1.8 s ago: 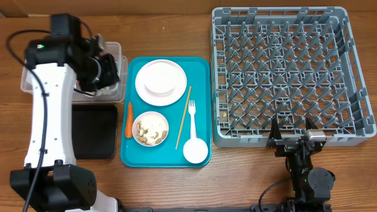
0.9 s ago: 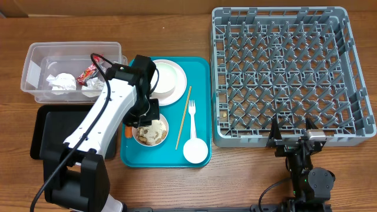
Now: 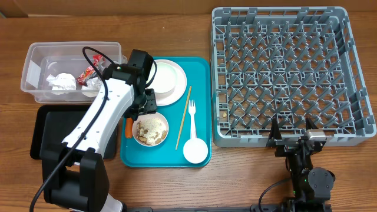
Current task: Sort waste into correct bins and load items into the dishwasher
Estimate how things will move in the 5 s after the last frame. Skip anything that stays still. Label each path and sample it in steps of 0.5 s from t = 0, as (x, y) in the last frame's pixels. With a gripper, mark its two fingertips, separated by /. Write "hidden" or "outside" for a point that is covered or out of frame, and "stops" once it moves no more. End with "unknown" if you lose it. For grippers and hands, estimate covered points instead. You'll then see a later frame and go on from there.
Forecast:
pale pink bowl: (150, 129) (150, 129) (151, 128) (151, 127) (153, 123) (156, 120) stops
robot's left gripper: (135, 113)/(148, 111) (135, 133)/(135, 132) (137, 154)/(137, 154) (139, 149)/(139, 149) (145, 147)/(145, 147) (153, 144)/(153, 144) (155, 128)/(157, 128) (124, 114)/(152, 113) (127, 110)/(150, 112) (136, 109)/(149, 111) (139, 111)/(148, 113)

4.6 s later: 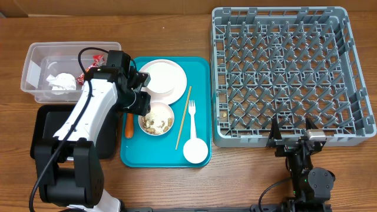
robot's left gripper: (137, 108)/(149, 110) (139, 110)/(148, 112) (140, 110)/(150, 113) (141, 109)/(149, 111) (141, 110)/(149, 112) (144, 113)/(145, 113) (145, 117)/(145, 117) (141, 121)/(148, 121) (140, 117)/(146, 118) (140, 115)/(145, 116) (142, 130)/(146, 130)

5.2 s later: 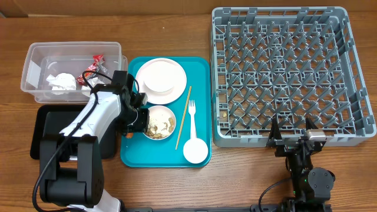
pale pink bowl: (158, 122) (158, 122) (158, 122) (157, 122) (157, 122) (157, 118) (158, 117) (156, 113) (155, 105) (159, 102) (164, 103)
robot's left gripper: (142, 130)/(146, 130) (138, 119)/(145, 118) (139, 116)/(144, 116) (137, 116)/(146, 116) (139, 116)/(147, 116) (144, 116)/(144, 116) (144, 117)/(144, 117) (143, 116)/(143, 116) (136, 104)/(136, 104) (149, 102)/(149, 102) (152, 102)/(152, 102)

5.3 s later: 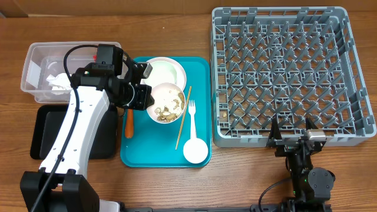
pale pink bowl: (165, 103) (165, 102) (163, 102) (137, 102) (89, 116) (61, 125) (53, 126) (50, 126) stops
robot's left gripper: (152, 102)/(153, 102) (152, 102)/(153, 102) (149, 103)/(150, 103) (117, 107)/(117, 106) (68, 131)/(68, 131) (43, 143)/(43, 143) (30, 150)/(31, 150) (20, 151)/(20, 150) (29, 139)/(29, 139) stops
robot's right gripper: (274, 119)/(305, 118) (267, 120)/(298, 117) stops

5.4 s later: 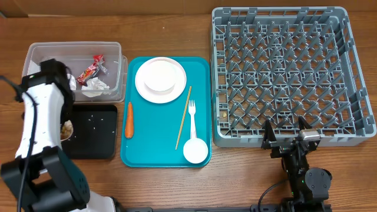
pale pink bowl: (52, 124) (53, 122) (49, 121) (48, 120) (51, 117) (57, 113) (61, 111) (61, 110) (62, 110) (63, 109) (67, 108)
robot's left gripper: (35, 135)/(35, 135) (37, 135)/(37, 135) (35, 124)/(36, 124) (34, 124)/(35, 124) (43, 115)/(43, 115) (45, 110)/(45, 110) (52, 107)/(52, 107) (45, 111)/(45, 111) (48, 107)/(48, 107) (55, 103)/(55, 103) (58, 105)/(58, 105)

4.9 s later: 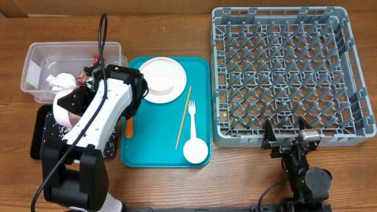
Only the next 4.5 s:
pale pink bowl: (68, 108) (64, 110) (67, 112) (83, 97) (119, 79) (157, 96) (162, 114) (166, 120) stops
robot's left gripper: (58, 104)/(59, 104) (54, 108)/(54, 108) (55, 116)/(55, 116) (45, 105)/(45, 104) (107, 74)/(107, 74) (148, 95)/(149, 95) (148, 118)/(148, 118) (152, 121)/(153, 121) (150, 119)/(151, 119) (148, 122)/(152, 122)

